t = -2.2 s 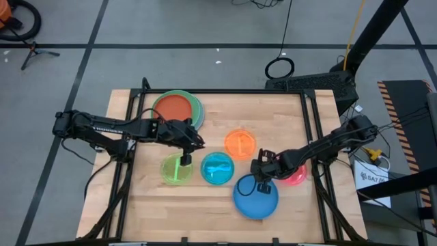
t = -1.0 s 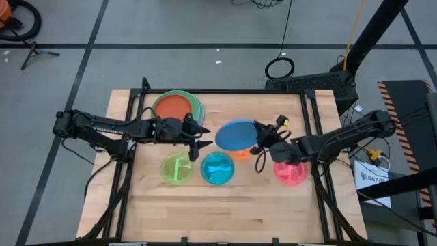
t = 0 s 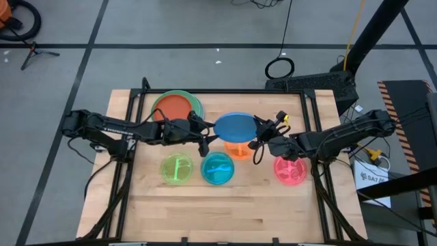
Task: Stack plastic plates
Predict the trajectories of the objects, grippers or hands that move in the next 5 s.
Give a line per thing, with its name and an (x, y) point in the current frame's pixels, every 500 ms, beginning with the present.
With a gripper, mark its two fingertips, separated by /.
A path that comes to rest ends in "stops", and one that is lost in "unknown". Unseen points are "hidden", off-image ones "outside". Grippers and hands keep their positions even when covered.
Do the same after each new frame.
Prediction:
blue plastic plate: (236, 128) (236, 130) (232, 134) (227, 129) (208, 119) (176, 106) (172, 107) (172, 110) stops
robot's left gripper: (215, 124)/(220, 135) (215, 122)/(220, 132) (217, 125)/(220, 133) (217, 127)/(218, 128) (190, 99)/(190, 99) (162, 98)/(162, 98) (157, 98)/(161, 100) (153, 99)/(157, 102) (193, 108)/(194, 114) (191, 103)/(193, 110) (186, 100)/(187, 106)
robot's right gripper: (255, 117)/(255, 117) (255, 117)/(255, 117) (249, 120)/(249, 120) (247, 121)/(251, 117) (249, 110)/(258, 102) (251, 106)/(260, 100) (251, 107)/(260, 100) (252, 106)/(261, 99) (243, 131)/(250, 125) (239, 142)/(245, 139) (253, 141)/(258, 138)

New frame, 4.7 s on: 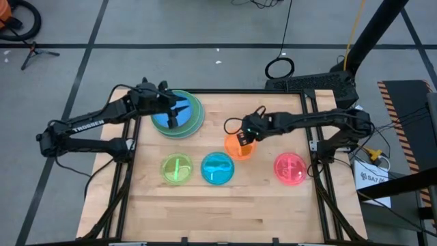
translucent orange plate: (240, 144) (240, 144) (240, 144) (240, 144) (240, 145) (240, 144) (237, 140) (231, 130) (215, 115) (198, 103) (186, 103)
robot's left gripper: (187, 100)/(189, 106) (185, 102)/(186, 108) (183, 105)/(185, 111) (182, 106)/(184, 112) (183, 106)/(184, 112) (183, 106)/(184, 112) (183, 105)/(185, 111) (184, 104)/(185, 110) (186, 99)/(188, 105) (178, 96)/(180, 103) (175, 97)/(177, 104)
robot's right gripper: (245, 138)/(252, 136) (252, 139)/(257, 136) (239, 135)/(241, 129) (242, 133)/(244, 128) (243, 135)/(246, 130) (243, 133)/(246, 129) (244, 130)/(244, 129) (242, 119)/(242, 118) (230, 101)/(230, 101) (206, 89)/(206, 89) (190, 88)/(190, 88)

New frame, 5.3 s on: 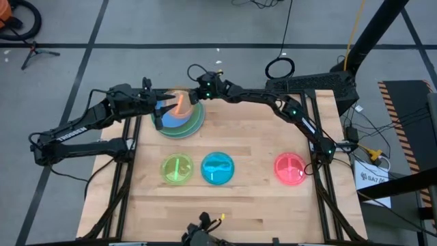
translucent orange plate: (178, 104) (176, 107) (174, 110) stops
robot's left gripper: (175, 97)/(177, 104) (175, 97)/(177, 105) (177, 102)/(179, 108) (184, 119)/(185, 126) (191, 142)/(191, 149) (185, 151)/(186, 157) (180, 149)/(180, 158) (179, 151)/(179, 160) (179, 152)/(179, 161) (179, 153)/(179, 162) (177, 157)/(177, 160)
robot's right gripper: (190, 92)/(190, 92) (187, 95)/(191, 94) (190, 114)/(192, 110) (205, 136)/(205, 131) (231, 138)/(230, 132) (239, 130)/(238, 124) stops

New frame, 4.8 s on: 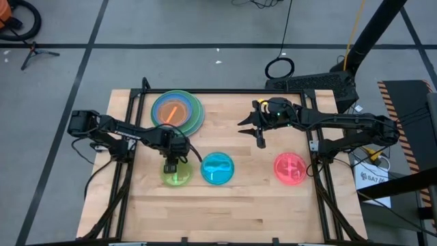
translucent lime green plate: (176, 171) (175, 173) (175, 174) (180, 162) (182, 142) (175, 118) (171, 109) stops
robot's left gripper: (177, 156)/(177, 162) (176, 159)/(176, 159) (176, 157)/(176, 157) (181, 148)/(181, 148) (177, 128)/(177, 128) (166, 107)/(166, 107) (158, 97)/(158, 97) (156, 95)/(159, 98) (187, 105)/(189, 109) (200, 110)/(201, 116) (189, 109)/(190, 115)
robot's right gripper: (238, 130)/(238, 125) (238, 130)/(238, 125) (238, 130)/(238, 125) (239, 131)/(238, 126) (239, 132)/(239, 126) (239, 132)/(239, 126) (239, 132)/(239, 126) (239, 132)/(239, 126) (235, 127)/(236, 122) (226, 144)/(227, 139) (215, 147)/(216, 142)

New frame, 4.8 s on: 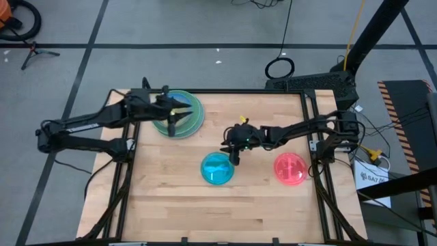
translucent teal plate: (217, 168) (217, 168) (217, 168) (217, 168) (217, 168) (217, 169) (217, 169) (214, 167) (203, 159) (192, 130) (191, 103)
robot's left gripper: (192, 106)/(193, 112) (189, 112)/(190, 118) (187, 109)/(188, 115) (186, 110)/(187, 117) (186, 111)/(186, 117) (186, 111)/(186, 117) (186, 111)/(186, 117) (186, 111)/(186, 117) (186, 111)/(186, 117) (186, 111)/(186, 117) (181, 108)/(182, 114)
robot's right gripper: (219, 149)/(220, 144) (210, 145)/(211, 140) (207, 149)/(208, 144) (216, 155)/(217, 148) (217, 157)/(218, 150) (216, 156)/(217, 151) (216, 154)/(216, 153) (216, 152)/(216, 152) (208, 144)/(208, 144) (202, 118)/(202, 118) (204, 94)/(204, 94)

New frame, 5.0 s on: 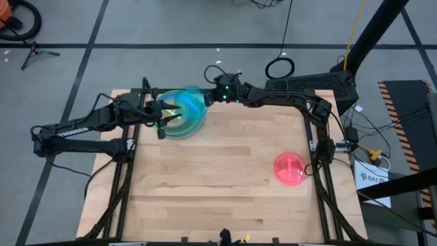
translucent teal plate: (191, 103) (177, 103) (176, 104) (175, 105) stops
robot's right gripper: (204, 94)/(204, 94) (190, 92)/(190, 92) (188, 95)/(188, 95) (187, 95)/(188, 95) (185, 96)/(188, 95) (184, 97)/(188, 96) (191, 101)/(195, 98) (212, 108)/(215, 103) (219, 128)/(221, 123) (216, 145)/(217, 139) (218, 154)/(218, 148)

